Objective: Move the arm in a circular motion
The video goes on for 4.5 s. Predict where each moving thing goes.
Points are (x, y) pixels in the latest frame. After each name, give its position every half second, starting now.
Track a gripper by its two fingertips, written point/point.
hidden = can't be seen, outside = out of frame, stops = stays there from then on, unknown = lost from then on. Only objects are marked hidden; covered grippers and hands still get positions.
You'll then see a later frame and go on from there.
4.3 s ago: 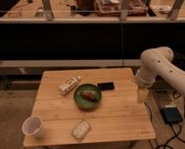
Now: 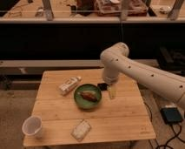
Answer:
robot's right gripper: (110, 96)/(102, 79) (103, 98)/(95, 81) (104, 96)/(98, 79) (116, 98)/(114, 80) (132, 106)/(129, 87) (128, 116)/(123, 95) (105, 135)/(100, 109) (90, 127)/(85, 103) (77, 113)/(72, 92) (84, 95)/(79, 78)

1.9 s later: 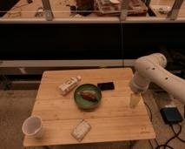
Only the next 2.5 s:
robot's right gripper: (131, 105)/(128, 86) (131, 114)/(126, 93) (109, 132)/(105, 107) (95, 131)/(90, 106) (77, 115)/(73, 93) (82, 99)/(77, 81)

